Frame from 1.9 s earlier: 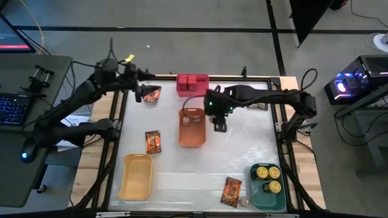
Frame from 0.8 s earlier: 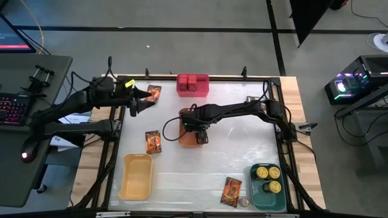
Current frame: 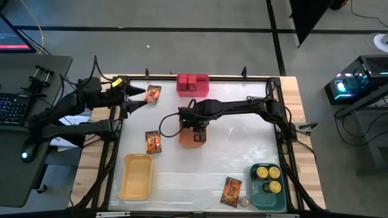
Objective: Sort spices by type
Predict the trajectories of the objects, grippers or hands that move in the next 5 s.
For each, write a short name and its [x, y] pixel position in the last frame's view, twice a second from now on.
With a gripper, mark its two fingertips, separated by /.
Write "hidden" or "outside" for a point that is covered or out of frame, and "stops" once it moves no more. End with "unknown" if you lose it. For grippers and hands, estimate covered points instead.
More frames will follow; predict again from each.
robot's left gripper: [146, 91]/[148, 101] [145, 96]/[148, 105] [144, 98]/[148, 106] [144, 98]/[148, 106] [145, 98]/[148, 107] [145, 98]/[148, 106] [144, 98]/[148, 106] [145, 97]/[148, 106] [145, 98]/[149, 108] [152, 97]/[155, 108] [153, 96]/[156, 106]
robot's right gripper: [197, 129]/[197, 127] [196, 130]/[196, 130] [195, 127]/[195, 127] [191, 128]/[191, 128] [199, 123]/[199, 123] [201, 122]/[201, 122] [194, 125]/[194, 125] [195, 127]/[195, 127] [212, 147]/[212, 147] [229, 193]/[229, 193] [234, 187]/[234, 187]

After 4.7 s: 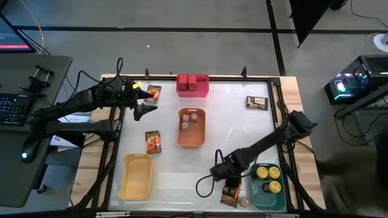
small clear spice jar: [244, 202] [244, 202] [244, 202] hidden hidden hidden hidden hidden hidden [225, 126] [225, 126]
orange-brown spice packet: [231, 192] [222, 188] [209, 174] stops
robot's right gripper: [233, 188]/[233, 188] [225, 181]/[225, 181] [208, 172]/[208, 172] [243, 210]/[243, 210] [246, 203]/[246, 203] [245, 205]/[245, 205] [235, 180]/[235, 180] [228, 135]/[228, 135] [227, 117]/[227, 117] [222, 125]/[233, 120] [222, 123]/[235, 121]

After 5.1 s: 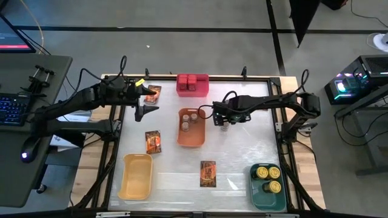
small clear spice jar: [225, 126] [227, 125] [228, 125] [228, 125] [228, 125] hidden hidden hidden hidden [198, 127] [198, 127]
robot's left gripper: [156, 94]/[159, 107] [159, 94]/[163, 106] [161, 95]/[165, 107] [161, 95]/[165, 107] [161, 95]/[165, 107] [155, 91]/[159, 103] [145, 84]/[149, 96] [144, 87]/[148, 98] [144, 88]/[148, 99] [144, 89]/[148, 99] [140, 129]/[147, 135]
robot's right gripper: [222, 123]/[235, 121] [222, 126]/[234, 124] [225, 125]/[231, 124] [225, 125]/[231, 124] [225, 125]/[231, 124] [217, 117]/[223, 115] [192, 121]/[196, 116] [191, 128]/[195, 122] [189, 127]/[194, 121] [188, 122]/[193, 115] [213, 115]/[217, 107]

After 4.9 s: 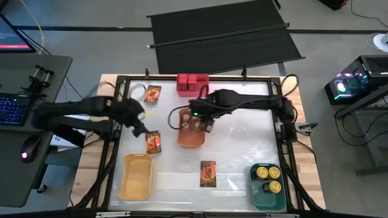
orange-brown spice packet: [153, 142] [153, 142] [153, 142] [152, 141] [151, 139] [152, 139] [152, 139] [152, 139] [153, 139] [147, 133] [130, 158]
robot's left gripper: [142, 123]/[147, 130] [143, 134]/[152, 135] [142, 135]/[152, 136] [145, 132]/[146, 132] [153, 120]/[153, 120] [153, 134]/[154, 136] [149, 136]/[151, 146] [149, 133]/[156, 142] [151, 134]/[157, 143] [150, 131]/[151, 133] [132, 156]/[133, 156]
robot's right gripper: [206, 117]/[210, 108] [225, 115]/[231, 110] [223, 116]/[230, 111] [222, 114]/[229, 109] [221, 114]/[228, 109] [218, 112]/[225, 107] stops

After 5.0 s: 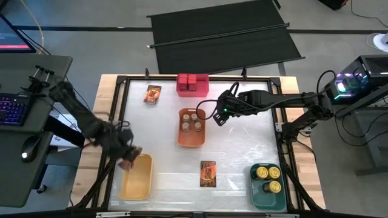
orange-brown spice packet: [130, 158] [135, 178] [137, 178] stops
robot's left gripper: [132, 156]/[133, 156] [134, 176]/[135, 176] [133, 176]/[138, 177] [139, 144]/[142, 145] [149, 101]/[152, 103] [146, 96]/[150, 97] [150, 94]/[159, 97] [151, 91]/[162, 94] [148, 94]/[158, 96] [147, 94]/[153, 96] [149, 89]/[149, 90]
robot's right gripper: [219, 112]/[226, 106] [220, 109]/[226, 103] [220, 109]/[226, 103] [220, 108]/[226, 103] [218, 107]/[225, 105] [219, 108]/[226, 103] [222, 103]/[228, 97] [222, 101]/[228, 97] [220, 100]/[226, 95] stops

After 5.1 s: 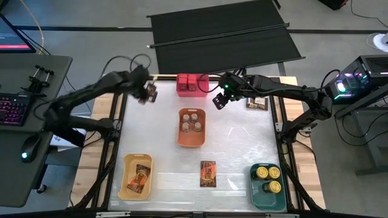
orange-brown spice packet: [147, 93] hidden hidden hidden [141, 177] stops
robot's left gripper: [147, 94]/[147, 94] [138, 143]/[138, 143] [134, 173]/[134, 173] [133, 179]/[137, 180] [133, 157]/[140, 159] [159, 123]/[163, 128] [178, 125]/[178, 132] [170, 139]/[169, 145] [170, 135]/[169, 140] stops
robot's right gripper: [218, 98]/[224, 94] [214, 96]/[219, 91] [213, 99]/[218, 94] [213, 100]/[218, 95] [211, 102]/[216, 97] [219, 144]/[221, 137] [212, 165]/[219, 163] [204, 168]/[213, 166] [201, 163]/[210, 159] [202, 170]/[217, 166] [203, 171]/[218, 169]

